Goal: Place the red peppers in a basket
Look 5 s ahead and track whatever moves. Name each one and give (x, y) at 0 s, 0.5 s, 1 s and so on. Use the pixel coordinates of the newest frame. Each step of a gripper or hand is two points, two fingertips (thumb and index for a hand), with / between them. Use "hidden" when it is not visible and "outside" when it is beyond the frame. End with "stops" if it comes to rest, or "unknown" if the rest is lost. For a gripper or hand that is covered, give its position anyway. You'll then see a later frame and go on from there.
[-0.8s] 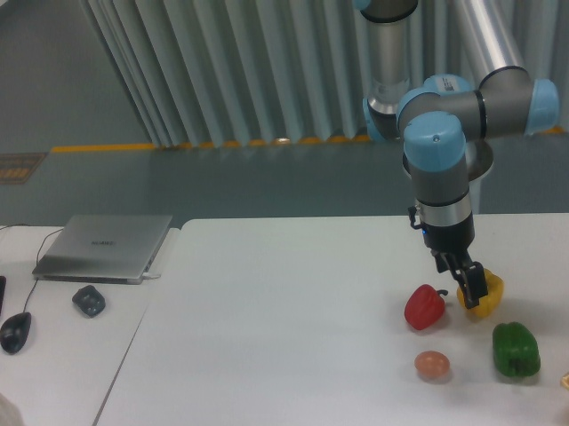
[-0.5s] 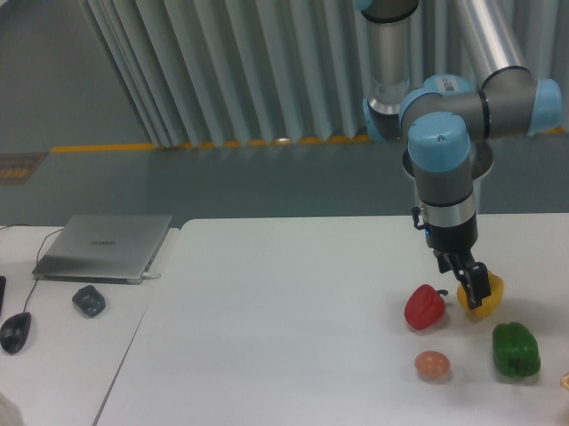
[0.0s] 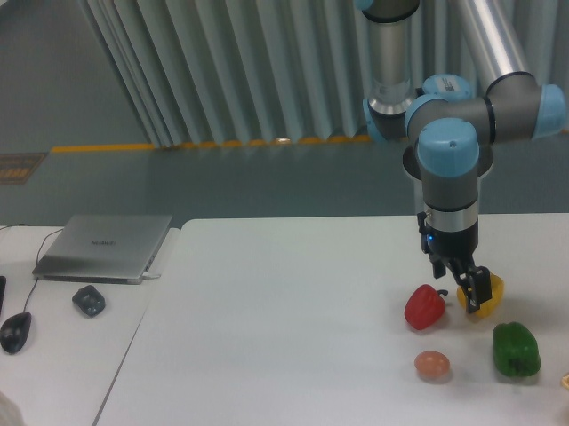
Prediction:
red bell pepper: (425, 307) (425, 307) (425, 307) (425, 307) (425, 307) (426, 309) (427, 307) (433, 300) (484, 296) (523, 296) hidden
gripper: (472, 308)/(441, 277) (486, 296)/(451, 268) (465, 301)/(426, 278) (439, 317)/(404, 292) (440, 321)/(405, 295) (442, 322)/(410, 298) (434, 312)/(421, 302) (435, 306)/(424, 297) (469, 289)/(458, 280) (553, 306)/(539, 296) outside

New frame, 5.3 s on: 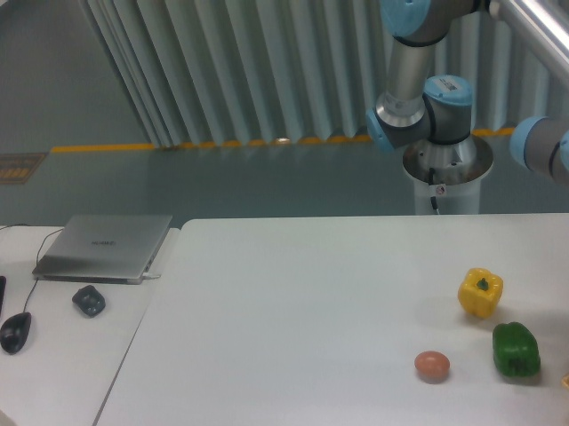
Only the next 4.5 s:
human hand: outside outside outside outside (0, 313)/(7, 300) (1, 320)/(11, 310) (1, 322)/(12, 309) (1, 323)/(8, 311) (0, 324)/(9, 312) (1, 324)/(12, 311)
gripper: outside outside outside outside outside outside outside outside/(565, 307) (528, 303)/(485, 272) (494, 291)/(462, 255)

